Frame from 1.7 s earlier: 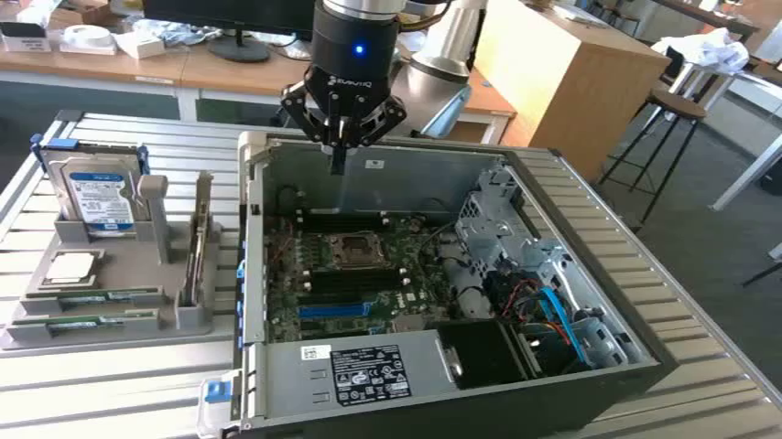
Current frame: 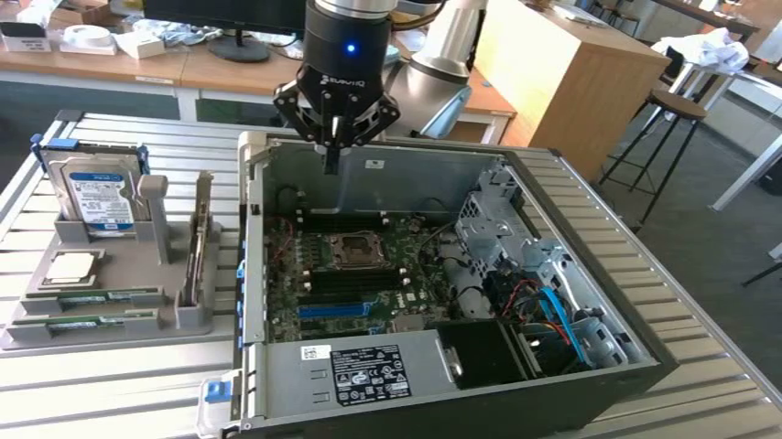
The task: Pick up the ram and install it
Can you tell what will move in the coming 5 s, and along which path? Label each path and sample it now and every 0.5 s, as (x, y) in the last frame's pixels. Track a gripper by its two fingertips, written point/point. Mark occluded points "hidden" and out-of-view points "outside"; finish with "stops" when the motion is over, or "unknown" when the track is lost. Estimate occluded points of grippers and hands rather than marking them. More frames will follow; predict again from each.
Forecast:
gripper: (330, 169)/(329, 169) (325, 169)/(324, 169) (318, 169)/(317, 169) (310, 169)/(309, 169) (302, 168)/(301, 168) (293, 168)/(293, 168) (284, 167)/(284, 167) (275, 167)/(275, 167) (266, 167)/(266, 167) (257, 166)/(256, 166) (246, 166)/(246, 166)

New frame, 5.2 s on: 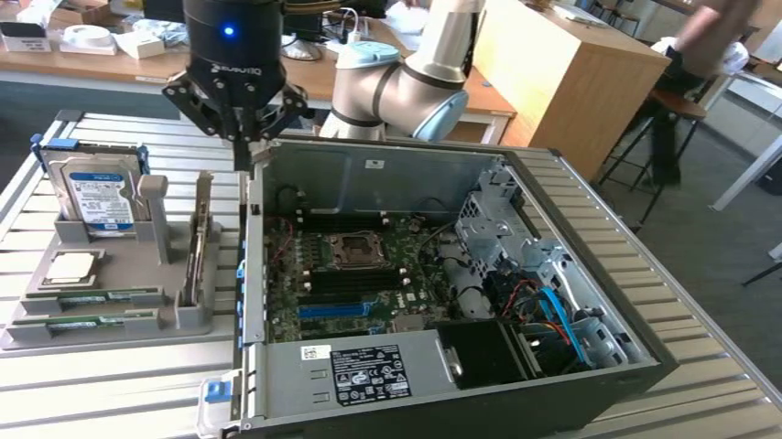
gripper: (243, 166)/(243, 166) (232, 165)/(232, 165) (220, 165)/(220, 165) (207, 164)/(207, 164) (193, 163)/(193, 163) (177, 163)/(176, 163) (162, 162)/(162, 162) (151, 162)/(151, 162) (141, 161)/(140, 161) (129, 161)/(129, 161) (118, 160)/(118, 160)

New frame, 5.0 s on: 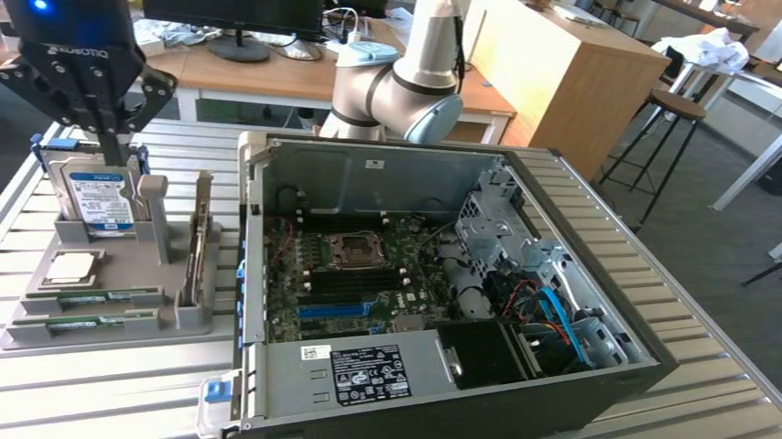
gripper: (118, 160)/(118, 160) (107, 160)/(107, 160) (96, 159)/(96, 159) (84, 159)/(84, 159) (81, 159)/(81, 159) (81, 159)/(81, 159) (81, 159)/(81, 159) (79, 159)/(78, 158) (72, 158)/(71, 158) stops

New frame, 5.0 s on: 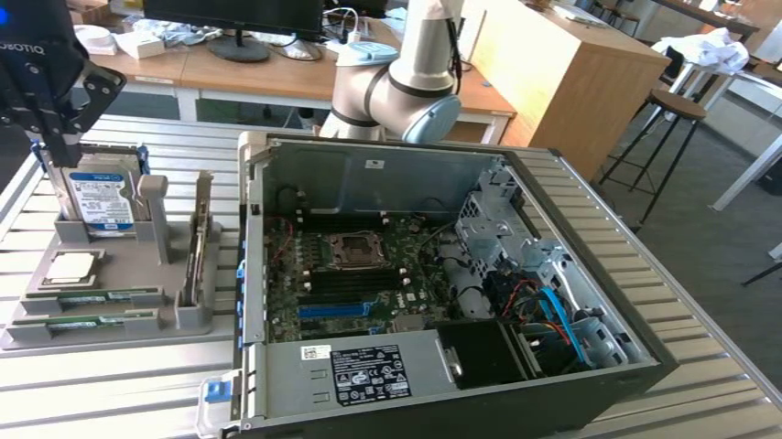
gripper: (69, 162)/(69, 162) (68, 163)/(68, 163) (58, 163)/(58, 163) (55, 163)/(54, 163) stops

